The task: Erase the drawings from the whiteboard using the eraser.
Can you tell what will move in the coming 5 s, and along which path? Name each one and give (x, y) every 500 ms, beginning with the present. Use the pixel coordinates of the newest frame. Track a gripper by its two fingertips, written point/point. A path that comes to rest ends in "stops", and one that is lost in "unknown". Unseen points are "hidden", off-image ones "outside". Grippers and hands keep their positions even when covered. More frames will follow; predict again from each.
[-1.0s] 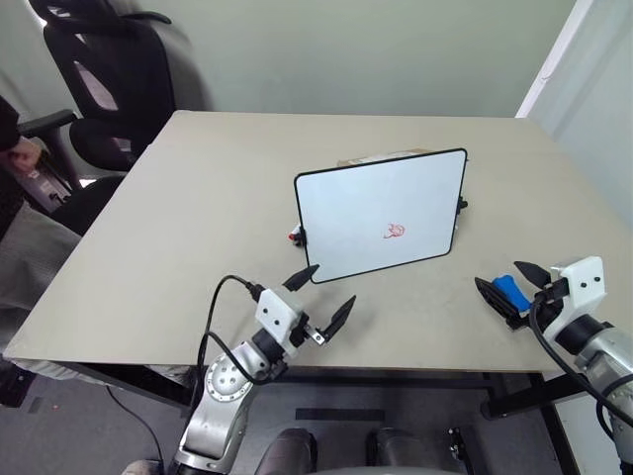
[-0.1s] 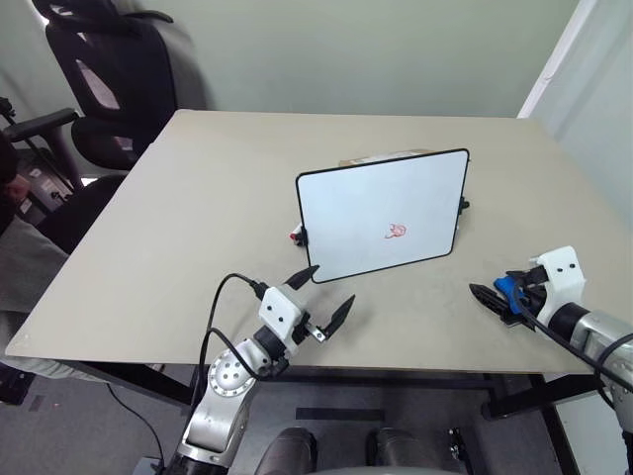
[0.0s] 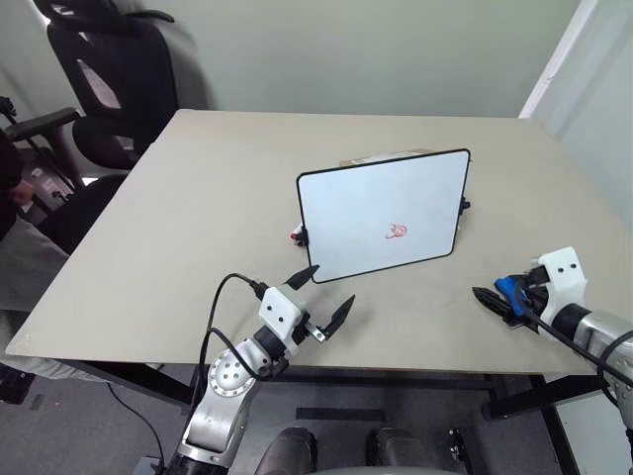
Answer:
blue whiteboard eraser: (512, 294) (512, 295) (513, 296) (515, 294) (494, 268) (408, 233) (400, 246) (387, 230) (380, 236) (383, 247) (382, 242)
right gripper: (472, 287)/(507, 275) (494, 283)/(500, 279) (502, 296)/(512, 292) (506, 295)/(517, 291) (487, 269)/(497, 265) (402, 235)/(412, 231) (394, 249)/(405, 244) (381, 233)/(392, 228) (373, 238)/(384, 233) (376, 249)/(387, 244) (376, 244)/(387, 239)

